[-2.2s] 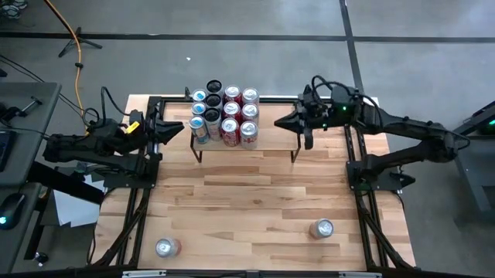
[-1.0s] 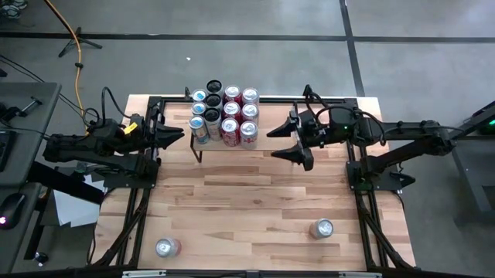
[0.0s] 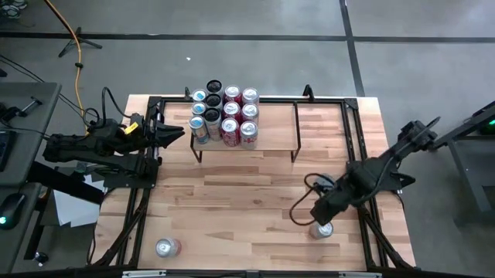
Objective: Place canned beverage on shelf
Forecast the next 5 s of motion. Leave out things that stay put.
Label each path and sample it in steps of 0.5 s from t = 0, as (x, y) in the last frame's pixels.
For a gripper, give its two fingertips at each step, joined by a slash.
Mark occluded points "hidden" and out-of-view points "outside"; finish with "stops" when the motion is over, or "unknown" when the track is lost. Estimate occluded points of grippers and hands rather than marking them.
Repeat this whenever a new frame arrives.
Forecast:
silver and red beverage can: (321, 229) (321, 229) (321, 229) (321, 229) (306, 205) (289, 168) (278, 134) (278, 138) (273, 163) (251, 176) (247, 179)
robot's left gripper: (184, 130)/(184, 130) (184, 130)/(184, 130) (184, 130)/(184, 130) (184, 129)/(184, 130) (184, 129)/(184, 129) (184, 129)/(184, 129) (183, 128)/(183, 128) (207, 140)/(207, 140) (226, 149)/(225, 160) (249, 166)/(247, 185) (248, 173)/(246, 191)
robot's right gripper: (319, 215)/(334, 203) (316, 228)/(334, 221) (315, 233)/(333, 226) (313, 235)/(330, 228) (319, 230)/(330, 218) (287, 157)/(298, 148) (279, 137)/(289, 127) (282, 142)/(290, 130) (281, 167)/(286, 154) (260, 182)/(264, 166) (252, 189)/(253, 172)

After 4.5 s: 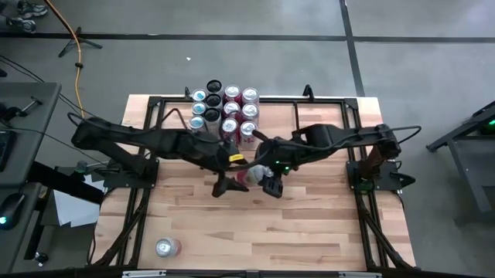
silver and red beverage can: (251, 176) (247, 179) (243, 175) (236, 172) (235, 163) (243, 157) (246, 156) (257, 153) (274, 149) (276, 142) (275, 134)
robot's left gripper: (249, 166)/(247, 185) (248, 173)/(246, 191) (246, 175)/(244, 186) (229, 167)/(229, 179) (236, 165)/(238, 175) (245, 161)/(247, 170) (249, 157)/(251, 167) (238, 160)/(239, 176) (209, 129)/(209, 145) stops
robot's right gripper: (260, 182)/(264, 166) (252, 189)/(253, 172) (252, 190)/(253, 170) (276, 185)/(280, 161) (247, 184)/(255, 166) (238, 162)/(246, 147) (238, 157)/(246, 144) (259, 153)/(266, 141) (269, 153)/(278, 143) (272, 128)/(283, 120) (265, 124)/(276, 115)

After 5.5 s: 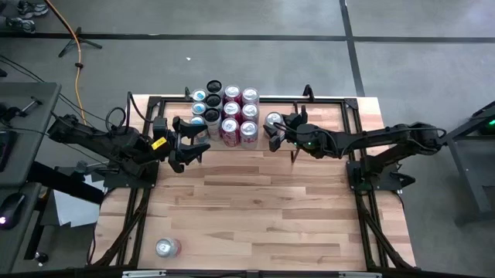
robot's left gripper: (208, 127)/(208, 143) (208, 127)/(208, 143) (195, 116)/(195, 131) (183, 109)/(184, 126) (173, 111)/(171, 129) (175, 112)/(174, 130) (174, 110)/(174, 127) (175, 111)/(175, 127) (178, 111)/(178, 128) stops
robot's right gripper: (264, 125)/(276, 115) (262, 127)/(275, 115) (265, 133)/(277, 116) (273, 138)/(284, 119) (260, 142)/(267, 129) (275, 166)/(276, 166) (264, 151)/(264, 151) (264, 141)/(264, 141) (280, 133)/(280, 133) (287, 124)/(287, 124) (283, 116)/(283, 116)

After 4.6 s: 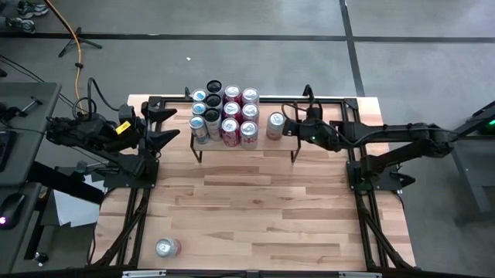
silver and red beverage can: (275, 126) (272, 126) (270, 126) (267, 127) stops
silver and pink beverage can: (168, 248) (168, 248) (168, 248) (168, 248) (168, 248) (168, 248) (168, 248) (168, 248) (168, 248) (184, 233) (211, 213)
robot's left gripper: (178, 112)/(179, 129) (178, 112)/(179, 129) (178, 112)/(179, 129) (178, 111)/(179, 128) (188, 125)/(186, 143) (197, 195)/(197, 214) (164, 230)/(168, 252) (161, 235)/(165, 256) (165, 236)/(169, 254) (171, 230)/(172, 241) (207, 191)/(208, 202)
robot's right gripper: (288, 122)/(288, 122) (282, 117)/(282, 117) (277, 114)/(277, 114) (273, 115)/(273, 115) (295, 113)/(295, 113) (313, 119)/(313, 119) (318, 124)/(318, 124) (318, 124)/(318, 124) (318, 124)/(318, 124) (296, 141)/(296, 140) (273, 177)/(268, 160)

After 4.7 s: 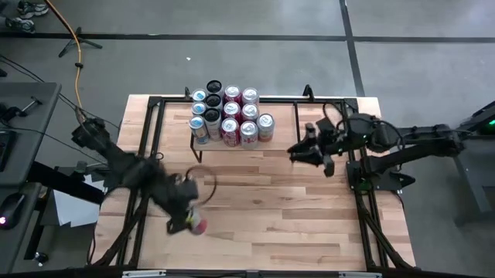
silver and pink beverage can: (194, 222) (222, 206) (250, 190) (265, 183) (272, 184) (267, 179) (260, 172) (252, 166) (248, 165) (228, 179) (248, 174)
robot's left gripper: (184, 211)/(185, 222) (221, 181)/(221, 192) (242, 171)/(244, 182) (254, 172)/(255, 184) (243, 169)/(246, 191) (241, 175)/(249, 192) (255, 157)/(260, 173) (259, 146)/(262, 163) (258, 148)/(260, 159) (234, 169)/(225, 179) (255, 154)/(253, 164)
robot's right gripper: (290, 155)/(288, 150) (261, 186)/(256, 166) (251, 190)/(250, 170) (253, 196)/(251, 178) (265, 195)/(263, 179) (276, 192)/(275, 178) (258, 179)/(258, 164) (249, 174)/(250, 160) (252, 175)/(253, 156) (270, 186)/(264, 166) (267, 182)/(264, 162)

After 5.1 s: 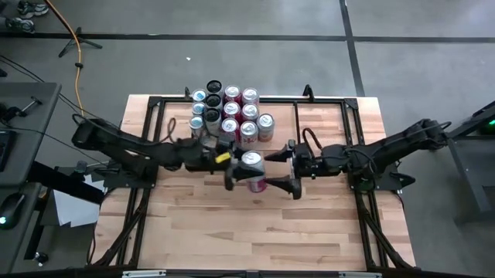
silver and pink beverage can: (254, 171) (264, 168) (278, 166) (295, 155) (296, 128) (288, 111) (284, 109) (281, 107) stops
robot's left gripper: (259, 155)/(259, 165) (277, 152)/(280, 164) (276, 155)/(279, 168) (250, 138)/(253, 151) (225, 118)/(228, 128) (198, 91)/(202, 102) (186, 84)/(190, 95) stops
robot's right gripper: (265, 179)/(264, 159) (259, 179)/(262, 160) (265, 177)/(267, 162) (291, 172)/(295, 160) (287, 126)/(295, 116) (274, 113)/(282, 103) (271, 109)/(279, 99) (273, 112)/(278, 101) (270, 115)/(275, 104) (270, 116)/(275, 105) (271, 119)/(277, 105)

